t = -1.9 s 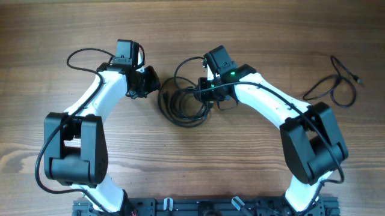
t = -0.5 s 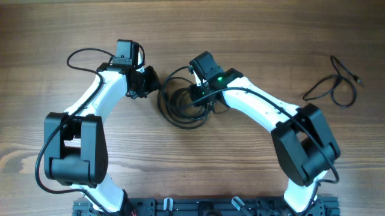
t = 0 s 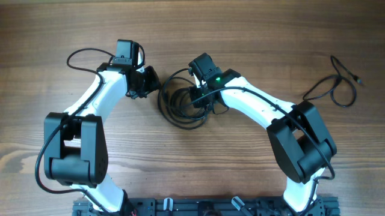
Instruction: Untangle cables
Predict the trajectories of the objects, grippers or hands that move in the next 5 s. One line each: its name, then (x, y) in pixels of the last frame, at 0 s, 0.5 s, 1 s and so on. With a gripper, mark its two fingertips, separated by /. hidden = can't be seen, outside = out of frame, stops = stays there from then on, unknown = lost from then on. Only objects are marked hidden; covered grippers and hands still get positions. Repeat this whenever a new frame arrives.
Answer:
long black cable: (183, 104) (182, 102) (180, 101) (180, 90) (182, 79) (177, 74) (175, 84) (174, 98) (174, 102) (173, 106) (174, 102)
short coiled black cable: (185, 104) (183, 102) (182, 99) (181, 91) (180, 83) (180, 74) (180, 85) (179, 100) (178, 103) (177, 107) (182, 100)
robot's left gripper: (154, 88)/(161, 84) (154, 88)/(161, 84) (154, 88)/(161, 84) (166, 89)/(178, 84) (178, 87)/(180, 86) (157, 88)/(157, 88) (141, 91)/(153, 85) (168, 86)/(179, 83) (176, 85)/(182, 89) (184, 85)/(188, 81) (184, 86)/(188, 78)
robot's right gripper: (196, 98)/(200, 97) (197, 100)/(201, 98) (200, 102)/(200, 102) (189, 84)/(189, 84) (179, 65)/(179, 66) (187, 51)/(187, 51) (189, 66)/(189, 66) (186, 89)/(186, 89) (190, 101)/(190, 101) (185, 97)/(185, 97) (189, 91)/(190, 91)

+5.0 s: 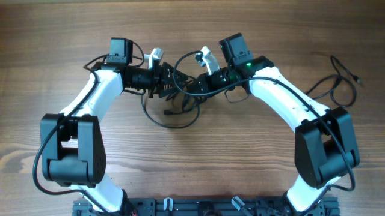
long black cable: (174, 102) (173, 101) (174, 98) (184, 90) (187, 95) (187, 96) (186, 98) (183, 101) (180, 100) (183, 90) (184, 89)
short coiled black cable: (182, 100) (180, 99) (180, 97) (183, 98) (183, 100) (183, 101) (183, 102) (180, 103) (181, 103) (188, 96) (190, 94)
robot's left gripper: (184, 86)/(188, 78) (183, 85)/(186, 79) (182, 84)/(184, 80) (184, 81)/(184, 81) (179, 83)/(179, 82) (174, 85)/(177, 82) (174, 85)/(176, 83) (171, 85)/(174, 83) (171, 85)/(174, 83) (177, 85)/(180, 82) (193, 88)/(195, 87)
robot's right gripper: (189, 91)/(190, 91) (184, 89)/(184, 89) (180, 92)/(180, 92) (177, 90)/(178, 90) (185, 88)/(188, 88) (184, 90)/(190, 95) (186, 89)/(192, 96) (179, 94)/(184, 99) (181, 97)/(181, 97) (191, 83)/(191, 84) (193, 79)/(193, 79)

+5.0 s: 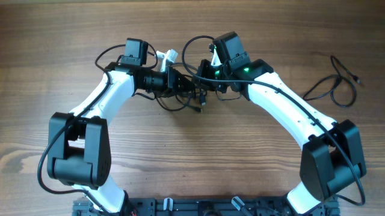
long black cable: (184, 89) (183, 89) (184, 89) (190, 89) (193, 88) (196, 85) (203, 81) (203, 81) (203, 80) stops
short coiled black cable: (190, 94) (190, 94) (191, 94) (195, 94) (196, 93) (197, 90) stops
robot's right gripper: (193, 79)/(193, 79) (193, 79)/(193, 79) (193, 83)/(197, 84) (195, 80)/(199, 82) (196, 84)/(197, 84) (200, 83)/(201, 83) (208, 85)/(208, 85) (202, 77)/(208, 80) (188, 80)/(194, 86) (193, 78)/(197, 83) (192, 84)/(193, 84)

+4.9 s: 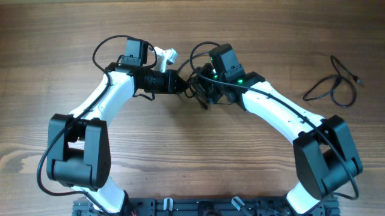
long black cable: (201, 80) (197, 86) (191, 94) (190, 94) (194, 92) (194, 93) (195, 93) (196, 92) (218, 78) (238, 80) (248, 89)
short coiled black cable: (199, 88) (194, 88) (187, 97) (189, 100) (194, 99) (193, 101) (193, 102) (189, 108) (186, 105) (189, 103) (198, 105)
robot's left gripper: (188, 86)/(188, 86) (185, 85)/(185, 85) (185, 77)/(185, 77) (162, 83)/(162, 83) (171, 83)/(171, 83) (172, 83)/(172, 83) (172, 83)/(172, 83) (170, 83)/(170, 83) (173, 83)/(174, 83) (161, 88)/(181, 80) (170, 88)/(185, 92)
robot's right gripper: (191, 81)/(194, 85) (194, 82)/(194, 82) (224, 68)/(224, 68) (263, 73)/(263, 74) (212, 95)/(222, 96) (175, 102)/(187, 100) (173, 112)/(180, 110) (181, 90)/(181, 90) (249, 51)/(249, 51) (266, 64)/(267, 64) (271, 69)/(272, 69)

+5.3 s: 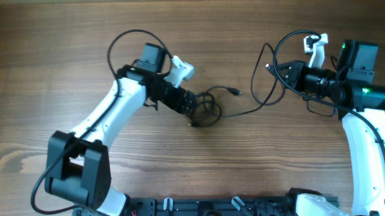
long black cable: (249, 90) (252, 91) (253, 91) (254, 91) (266, 94) (275, 97) (273, 99) (273, 99) (273, 99) (278, 94) (282, 90)
short coiled black cable: (205, 109) (208, 113) (207, 114) (205, 115) (176, 97) (155, 82) (163, 84) (167, 84) stops
robot's left gripper: (180, 94)/(196, 105) (197, 107)/(207, 118) (208, 123)/(215, 135) (208, 124)/(208, 125) (188, 95)/(188, 96) (151, 78)/(152, 78) (167, 81)/(168, 81) stops
robot's right gripper: (272, 69)/(272, 69) (272, 69)/(272, 69) (271, 69)/(272, 69) (274, 72)/(274, 72) (294, 85)/(295, 85) (328, 97)/(329, 97) (288, 71)/(314, 81) (285, 90)/(312, 102) (289, 78)/(320, 88) (228, 64)/(258, 65) (212, 106)/(233, 103)

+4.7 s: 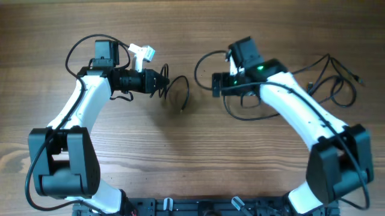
long black cable: (280, 91) (284, 90) (313, 96) (343, 89) stops
short coiled black cable: (170, 85) (170, 85) (171, 85) (171, 85) (180, 98) (185, 99) (185, 99) (185, 99) (185, 99) (189, 100) (254, 82)
thin looped black cable: (336, 84) (336, 84) (336, 84) (356, 90) stops
robot's left gripper: (168, 81)/(169, 81) (168, 81)/(169, 81) (168, 81)/(169, 81) (168, 81)/(169, 81) (166, 81)/(178, 83) (154, 83)/(176, 81) (137, 86)/(162, 79) stops
robot's right gripper: (214, 86)/(241, 85) (230, 106)/(230, 106) (302, 88)/(302, 88) (354, 93)/(356, 95) (321, 66)/(343, 84) (250, 69)/(275, 77) (194, 85)/(208, 85) (184, 89)/(204, 89) (189, 95)/(202, 96) (198, 98)/(198, 98) (268, 74)/(268, 74)

